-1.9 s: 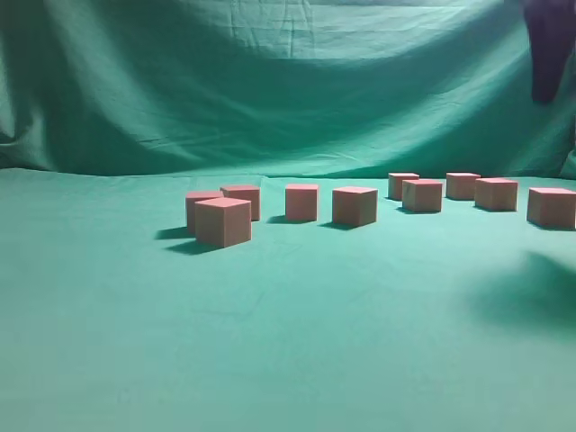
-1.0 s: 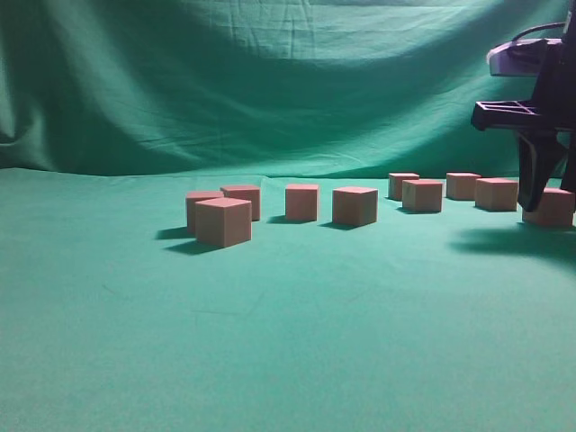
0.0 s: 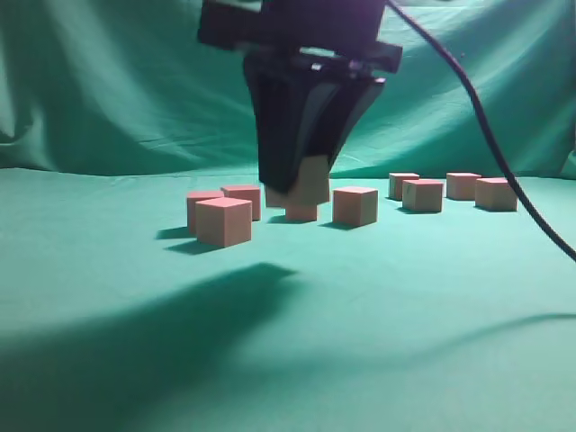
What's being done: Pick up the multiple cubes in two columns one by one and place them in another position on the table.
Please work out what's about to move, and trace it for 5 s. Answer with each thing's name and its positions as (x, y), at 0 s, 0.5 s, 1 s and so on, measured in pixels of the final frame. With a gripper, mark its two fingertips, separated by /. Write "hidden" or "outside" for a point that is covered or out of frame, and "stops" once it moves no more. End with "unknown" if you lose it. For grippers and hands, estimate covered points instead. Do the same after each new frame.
pink cube: (298, 182) (283, 225) (283, 230) stops
pink cube: (422, 195) (422, 195) (422, 195) (422, 195) (422, 195) (422, 195) (422, 195) (437, 149) (414, 38) (357, 93) (341, 182)
black robot gripper: (279, 191)/(317, 177) (264, 232)/(302, 216) (253, 172)/(308, 157) (253, 101)/(323, 90) (310, 19)/(381, 24) (399, 126)/(462, 127) (401, 184)/(445, 183) (417, 146)/(452, 142) (392, 34)/(435, 26) (327, 87)/(384, 80) (311, 175)/(368, 175)

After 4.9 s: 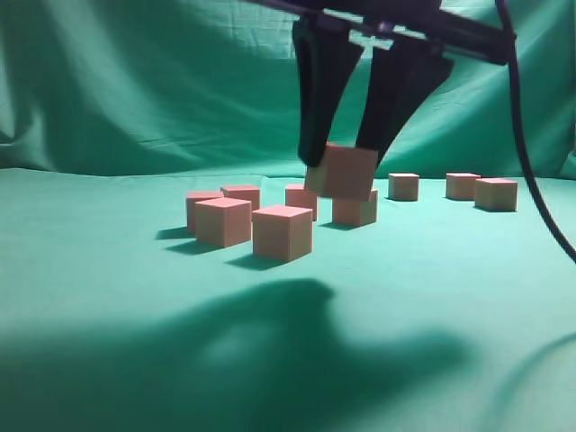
pink cube: (341, 171) (342, 216) (342, 243) stops
pink cube: (496, 194) (496, 194) (496, 194) (496, 194) (496, 194) (496, 194) (490, 165) (478, 105) (466, 44) (423, 45) (342, 124)
black robot gripper: (311, 164)/(368, 165) (312, 211)/(366, 207) (311, 236)/(383, 230) (285, 147)/(383, 150) (281, 17)/(372, 35) (421, 89)/(495, 95) (485, 108)/(547, 107) (467, 69)/(523, 68) (450, 29)/(498, 29) (403, 44)/(451, 43) (319, 127)/(376, 124)

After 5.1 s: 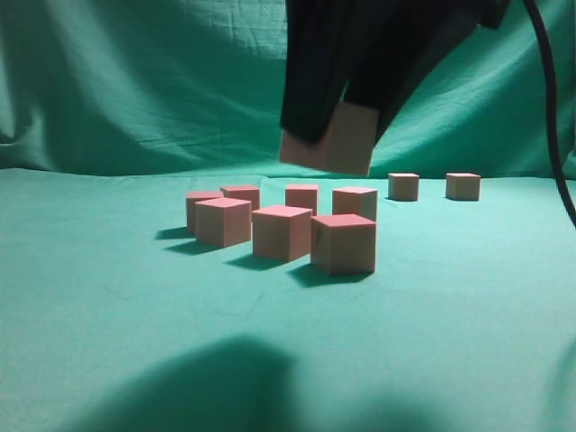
pink cube: (329, 137) (334, 202) (338, 263) (346, 272) stops
black robot gripper: (305, 140)/(364, 137) (311, 208)/(367, 198) (317, 273)/(372, 256) (335, 273)/(400, 258) (372, 149)/(440, 142) (409, 26)/(481, 26) (394, 93)/(456, 93) (379, 171)/(426, 169) (391, 183)/(418, 179) outside outside

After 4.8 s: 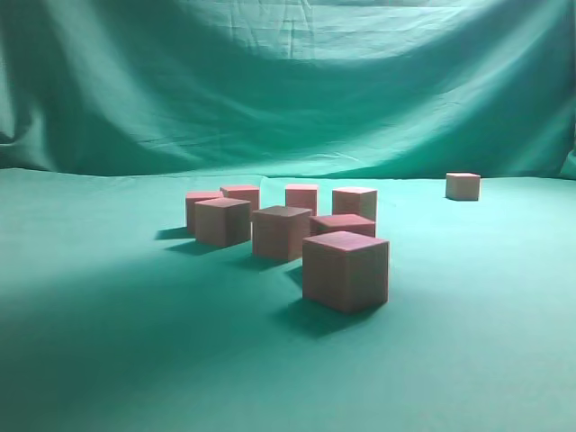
pink cube: hidden hidden (350, 52) (246, 209) (202, 249) (216, 263) (226, 274) stops
black robot gripper: outside outside (312, 45)/(371, 22) (198, 211)/(253, 173) (157, 257)/(208, 220) (173, 271)/(224, 233) (165, 307)/(257, 237) outside outside (435, 162)/(491, 165) (440, 171)/(484, 172)

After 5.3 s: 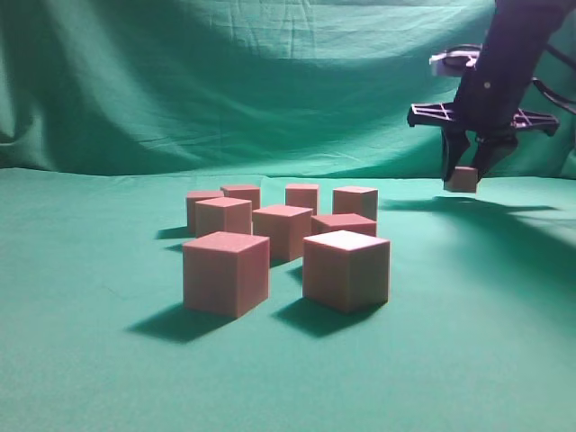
pink cube: (461, 179) (430, 20) (251, 54) (174, 144) (138, 243) (144, 259) stops
black robot gripper: (445, 181)/(476, 179) (413, 22)/(448, 16) (226, 54)/(278, 45) (142, 148)/(204, 137) (100, 252)/(168, 241) (46, 200)/(188, 189) outside outside outside outside outside

